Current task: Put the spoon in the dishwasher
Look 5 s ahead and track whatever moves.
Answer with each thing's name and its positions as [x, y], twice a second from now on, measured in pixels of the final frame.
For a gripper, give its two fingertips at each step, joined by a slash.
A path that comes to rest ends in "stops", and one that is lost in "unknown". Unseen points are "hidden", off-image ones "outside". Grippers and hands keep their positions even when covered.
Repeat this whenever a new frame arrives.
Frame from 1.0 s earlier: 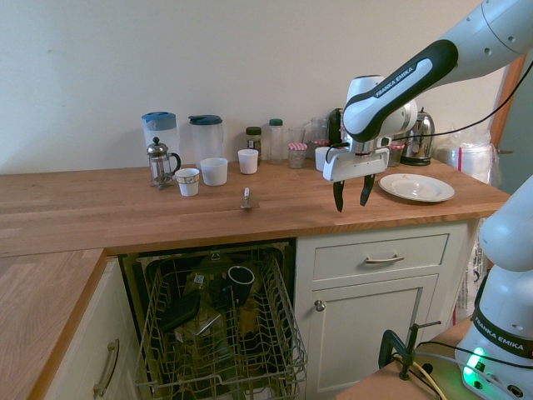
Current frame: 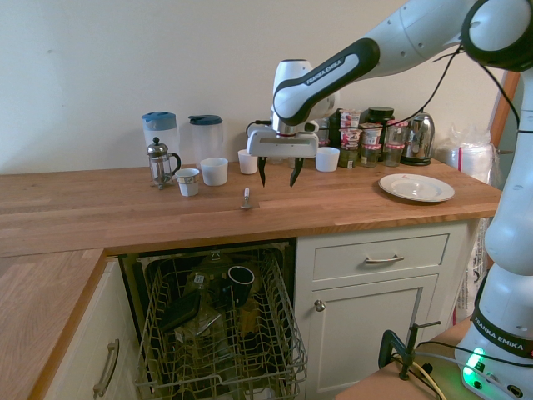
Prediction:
white-handled metal spoon: [247, 198] [247, 198] [247, 198] [247, 198] [247, 198] [247, 198] [247, 198] [247, 198] [247, 198] [248, 199] [247, 226]
robot gripper: [263, 186]/[291, 187] [252, 190]/[280, 191] [242, 194]/[269, 195] [232, 198]/[258, 198] [231, 199]/[257, 200] [231, 201]/[257, 202] [234, 202]/[254, 202] [242, 202]/[251, 202] [245, 201]/[249, 201] [245, 201]/[249, 201] [243, 225]/[247, 225]

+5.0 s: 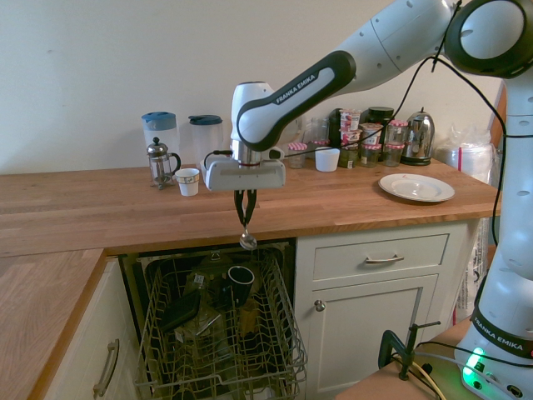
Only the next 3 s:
white-handled metal spoon: [247, 226] [259, 288] [266, 317] [262, 325] [256, 337] [249, 348] [248, 351]
robot gripper: [243, 225]/[247, 225] [256, 284]/[261, 284] [262, 313]/[267, 313] [259, 321]/[264, 321] [255, 326]/[261, 326] [251, 321]/[265, 319] [248, 305]/[277, 302]

